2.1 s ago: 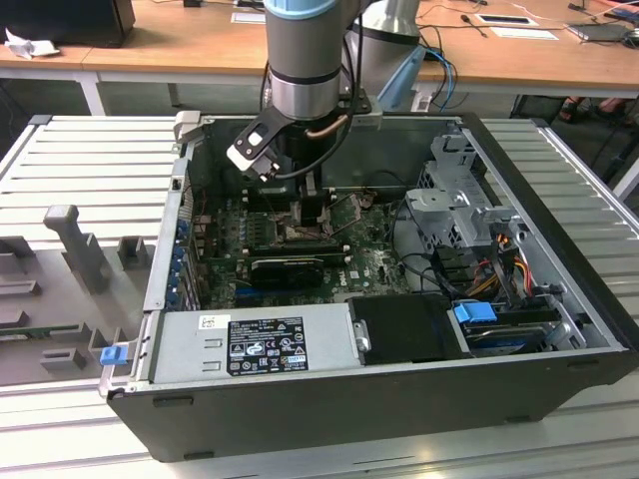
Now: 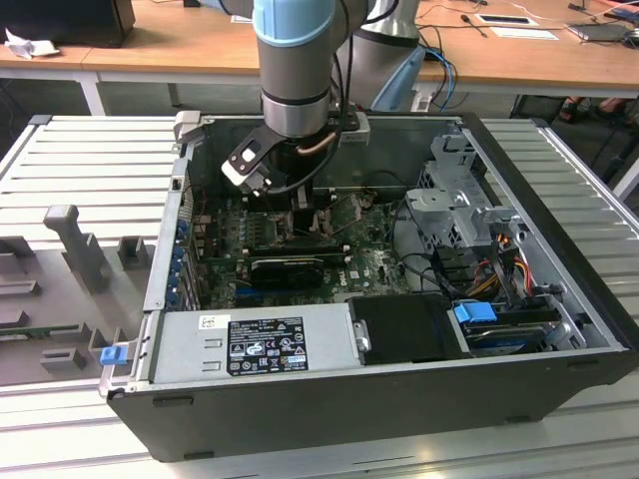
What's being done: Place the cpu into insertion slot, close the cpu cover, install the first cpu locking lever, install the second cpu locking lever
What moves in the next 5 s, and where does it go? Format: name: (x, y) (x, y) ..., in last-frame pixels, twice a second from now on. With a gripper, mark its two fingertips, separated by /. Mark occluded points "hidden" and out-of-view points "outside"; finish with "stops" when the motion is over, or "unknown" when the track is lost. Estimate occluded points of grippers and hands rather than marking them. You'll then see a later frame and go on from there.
gripper: (301, 234)/(299, 214) (300, 235)/(298, 215) (300, 238)/(298, 217) (300, 239)/(298, 218) (300, 239)/(298, 218) (300, 240)/(298, 216) (300, 236)/(298, 216) (300, 230)/(299, 219) (299, 223)/(299, 223) (299, 223)/(299, 222) (306, 222)/(305, 222)

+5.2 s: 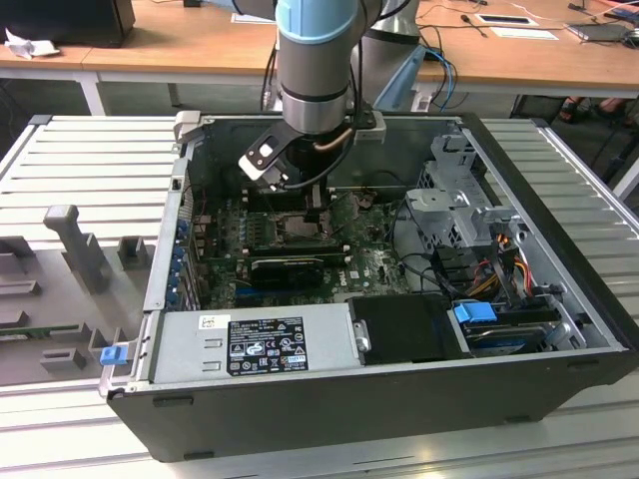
gripper: (310, 222)/(310, 222) (313, 222)/(313, 222) (313, 218)/(313, 218) (316, 216)/(316, 216) (317, 212)/(317, 211) (319, 211)/(319, 211) (320, 207)/(320, 207) (322, 206)/(322, 206) (322, 199)/(322, 198) (327, 198)/(327, 197) (334, 198)/(334, 197)

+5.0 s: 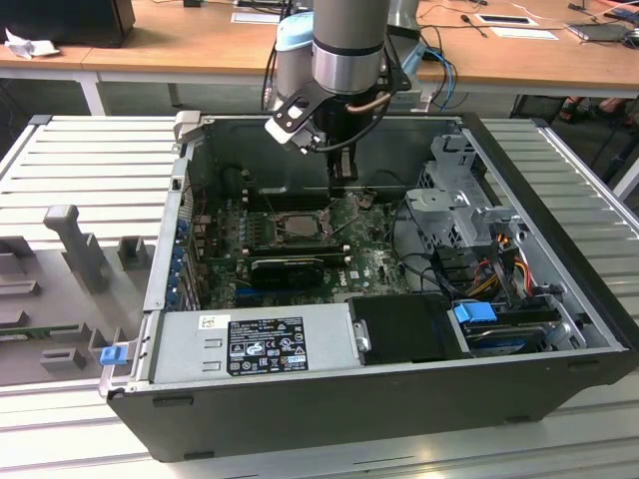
gripper: (334, 198)/(334, 197) (339, 197)/(339, 197) (346, 197)/(346, 197) (353, 197)/(353, 197) (360, 197)/(360, 197) (368, 197)/(368, 197) (370, 202)/(370, 201) (369, 206)/(369, 206) (366, 206)/(366, 206) (363, 206)/(363, 206) (361, 206)/(361, 206)

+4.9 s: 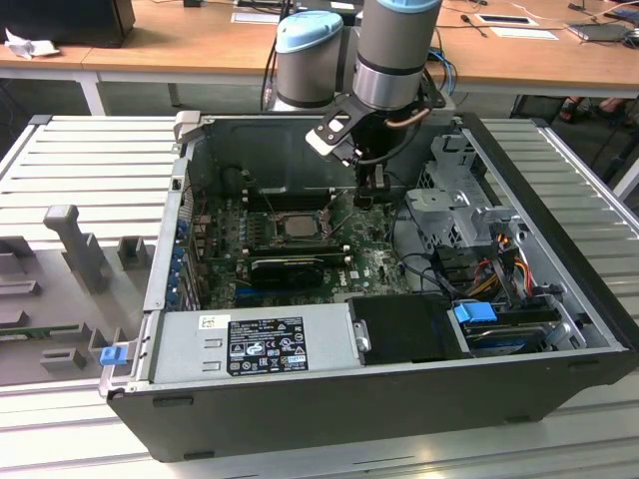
metal CPU socket cover: (338, 210) (335, 208) (332, 207) (330, 207) (328, 207) (326, 207) (324, 207) (320, 209) (314, 214) (309, 219) (303, 224)
gripper: (362, 206)/(362, 206) (359, 206)/(359, 206) (354, 206)/(354, 206) (353, 207)/(353, 206) (351, 207)/(351, 206) (348, 207)/(348, 206) (345, 207)/(345, 206) (342, 207)/(342, 206) (340, 207)/(340, 206) (335, 207)/(335, 207) (330, 210)/(330, 209)

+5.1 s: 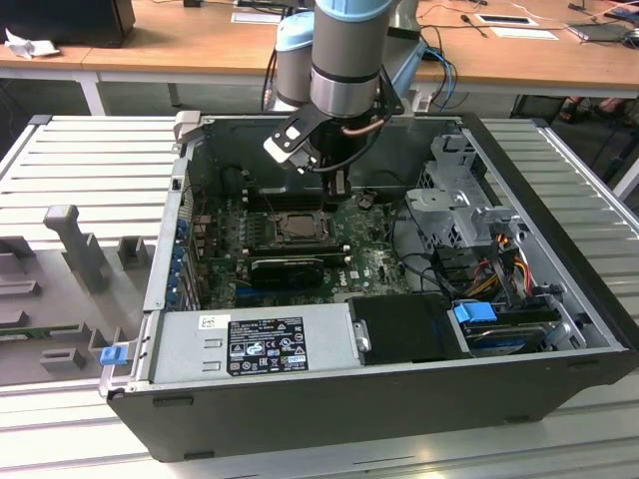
gripper: (330, 210)/(329, 210) (321, 213)/(321, 213) (310, 214)/(310, 214) (307, 215)/(307, 214) (305, 215)/(305, 214) (303, 215)/(303, 214) (302, 214)/(302, 214) (303, 208)/(303, 208) (303, 197)/(303, 197) stops

